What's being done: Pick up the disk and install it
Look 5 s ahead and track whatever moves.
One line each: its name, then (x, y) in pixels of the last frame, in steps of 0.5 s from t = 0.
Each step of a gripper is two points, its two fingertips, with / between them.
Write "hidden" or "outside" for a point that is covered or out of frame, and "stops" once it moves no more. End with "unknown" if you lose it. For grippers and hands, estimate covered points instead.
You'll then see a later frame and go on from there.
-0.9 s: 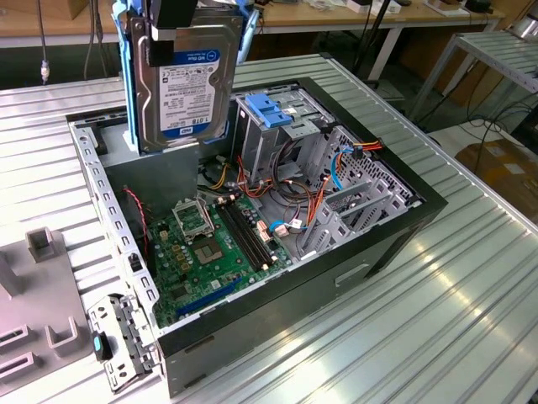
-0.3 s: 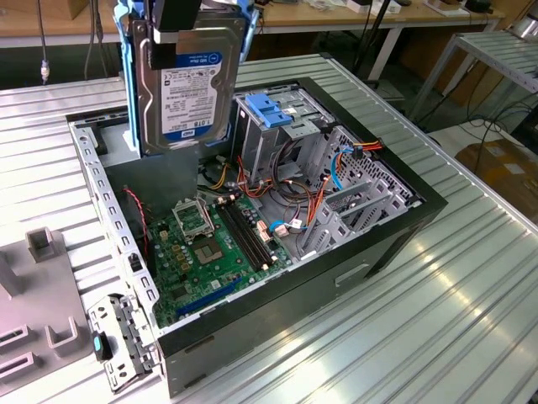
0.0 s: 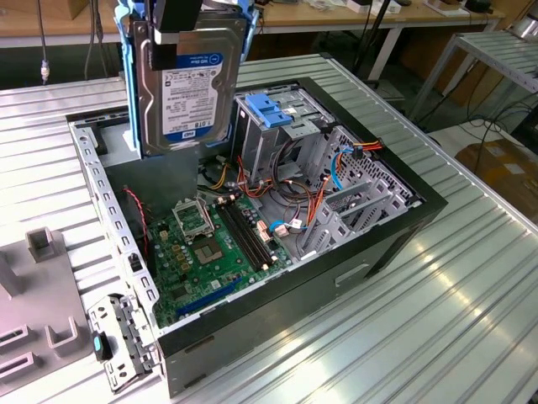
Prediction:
hard disk in blue caddy: (187, 83) (188, 85) (189, 87) (191, 88) (198, 91) (205, 93) (212, 95) (215, 96) (218, 98) (220, 99) (223, 101)
gripper: (157, 54)/(168, 70) (159, 55)/(170, 72) (160, 57)/(171, 73) (161, 59)/(172, 75) (163, 62)/(175, 78) (171, 64)/(183, 81) (185, 66)/(197, 82) (190, 67)/(202, 84) (193, 69)/(205, 85) (195, 70)/(208, 87) (197, 72)/(210, 88)

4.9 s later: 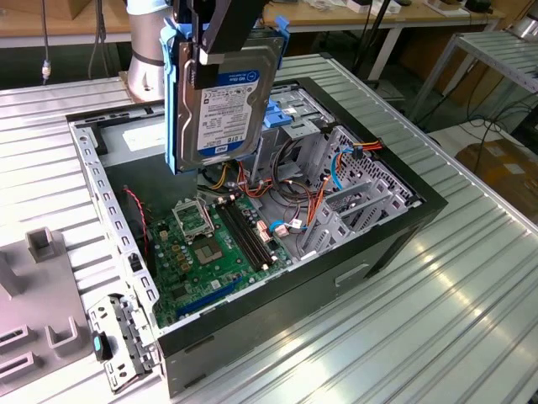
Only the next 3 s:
hard disk in blue caddy: (223, 100) (225, 102) (227, 104) (230, 107) (234, 112) (238, 116) (242, 121)
gripper: (196, 71)/(209, 88) (200, 74)/(212, 91) (201, 75)/(214, 92) (202, 76)/(215, 93) (204, 78)/(217, 95) (207, 82)/(220, 99) (215, 93)/(228, 111)

